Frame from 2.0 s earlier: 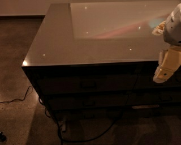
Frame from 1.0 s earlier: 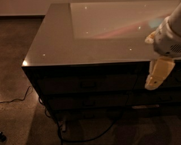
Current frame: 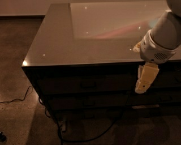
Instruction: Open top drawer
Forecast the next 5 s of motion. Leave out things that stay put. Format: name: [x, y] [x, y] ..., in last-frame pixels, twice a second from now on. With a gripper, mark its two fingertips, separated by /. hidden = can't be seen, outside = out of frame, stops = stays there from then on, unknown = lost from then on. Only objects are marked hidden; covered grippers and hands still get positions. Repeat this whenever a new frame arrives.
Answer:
robot gripper: [133, 50]/[137, 93] [122, 57]/[130, 100] [115, 63]/[125, 105] [111, 67]/[122, 107] [107, 71]/[119, 108] [105, 75]/[118, 108] [104, 74]/[117, 106] [105, 75]/[116, 105] [105, 75]/[115, 106] [106, 75]/[114, 105] [105, 73]/[112, 104]

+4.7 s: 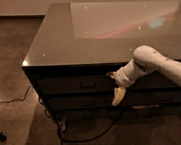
dark gray drawer: [87, 84] [87, 84] [87, 84] [87, 84] [87, 84] [87, 84] [87, 85] [88, 87] [88, 89] [88, 91] [88, 92]
green snack bag: hidden hidden hidden hidden hidden hidden hidden [89, 68] [90, 71] [90, 73] [90, 74]
robot gripper: [106, 75]/[113, 105] [104, 73]/[111, 103] [102, 73]/[109, 103] [100, 74]/[107, 104] [99, 75]/[103, 101] [99, 75]/[100, 94] [98, 77]/[99, 89] [98, 81]/[99, 88] [98, 86]/[100, 90] [99, 89]/[101, 93] [99, 91]/[101, 95]

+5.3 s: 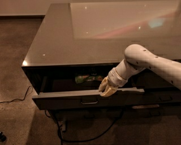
dark gray drawer: [88, 92] [88, 91] [88, 91] [88, 91] [88, 93] [89, 97] [89, 105] [89, 104] [89, 103] [89, 102] [89, 102]
green snack bag: [90, 74] [90, 74] [90, 74] [90, 74] [90, 76] [90, 81] [91, 91] [91, 90] [91, 89] [91, 88] [90, 87]
robot gripper: [99, 91]/[101, 95] [99, 83]/[104, 101] [100, 76]/[109, 107] [98, 80]/[108, 113] [99, 88]/[106, 115] [101, 98]/[104, 117] [104, 112]/[107, 124] [104, 111]/[107, 123] [104, 109]/[107, 122] [103, 107]/[107, 122] [103, 98]/[111, 130]

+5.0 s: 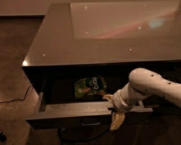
robot gripper: [103, 98]/[111, 130] [103, 95]/[114, 133] [106, 92]/[117, 131] [108, 89]/[118, 126] [108, 88]/[116, 118] [110, 96]/[113, 108] [110, 100]/[111, 103] [110, 100]/[111, 103] [108, 101]/[110, 104] [106, 105]/[108, 108] [107, 108]/[109, 112]

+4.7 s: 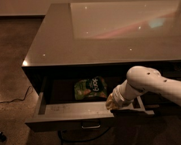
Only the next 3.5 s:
dark gray drawer: [89, 103] [89, 105] [90, 108] [90, 109] [90, 109] [90, 110] [90, 111] [90, 112]
green snack bag: [91, 89] [91, 91] [91, 95] [91, 95] [91, 95] [91, 96] [91, 97] [92, 98]
robot gripper: [106, 106]/[108, 109] [108, 110]/[109, 113] [111, 115]/[113, 118] [110, 115]/[112, 118] [110, 116]/[111, 119] [109, 117]/[111, 121] [109, 114]/[111, 122] [108, 110]/[111, 123]

